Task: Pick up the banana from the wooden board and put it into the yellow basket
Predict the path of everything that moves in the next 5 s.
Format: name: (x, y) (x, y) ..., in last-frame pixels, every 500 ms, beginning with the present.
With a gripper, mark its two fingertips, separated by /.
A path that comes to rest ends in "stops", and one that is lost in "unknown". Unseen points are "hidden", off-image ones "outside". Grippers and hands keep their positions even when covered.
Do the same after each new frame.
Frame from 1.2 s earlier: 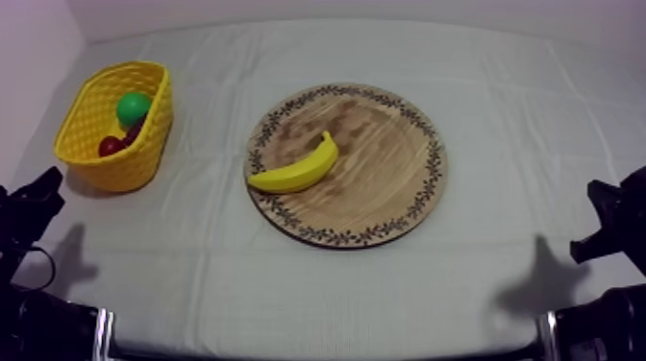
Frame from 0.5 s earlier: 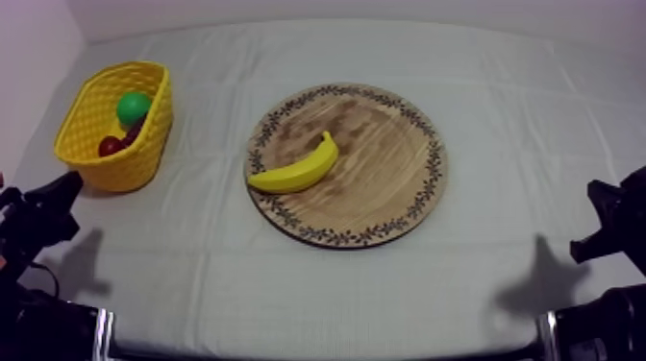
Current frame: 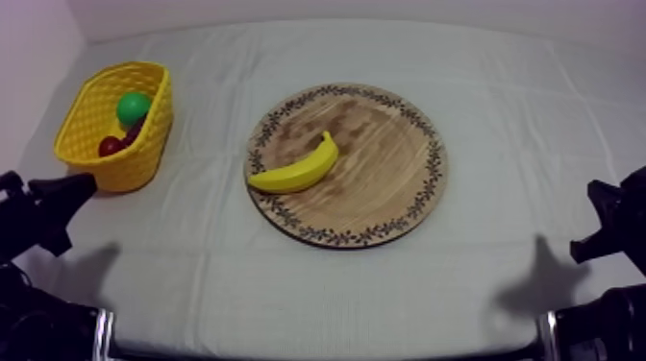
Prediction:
yellow banana: (299, 171) (299, 171) (299, 171) (299, 171) (299, 171) (299, 171) (299, 171) (300, 171) (305, 144) (265, 111) (194, 86)
robot's left gripper: (99, 185)/(99, 185) (110, 124)/(110, 124) (231, 75)/(232, 75) (260, 77)/(274, 91) (248, 83)/(288, 135) (265, 142)/(299, 192) (280, 157)/(310, 201) (295, 169)/(309, 188) (297, 157)/(310, 173) (289, 85)/(310, 99) (218, 73)/(240, 77)

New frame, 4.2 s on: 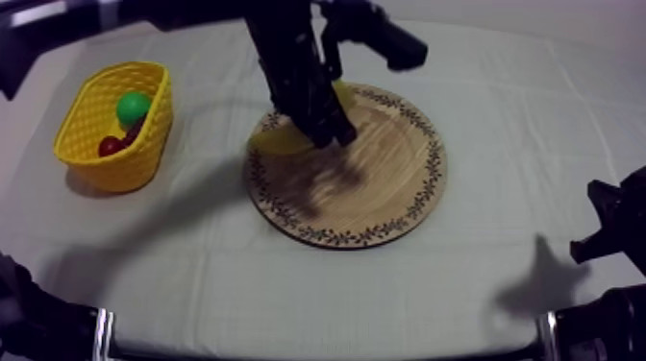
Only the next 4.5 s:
yellow banana: (308, 126) (237, 101) (166, 76) (108, 76) (94, 99) (115, 124) stops
robot's left gripper: (302, 125)/(318, 141) (268, 81)/(290, 91) (178, 67)/(199, 67) (100, 75)/(120, 71) (96, 98)/(115, 95) (106, 119)/(139, 118) (86, 108)/(130, 103) (78, 106)/(103, 106) (60, 148)/(64, 147) (56, 185)/(56, 185)

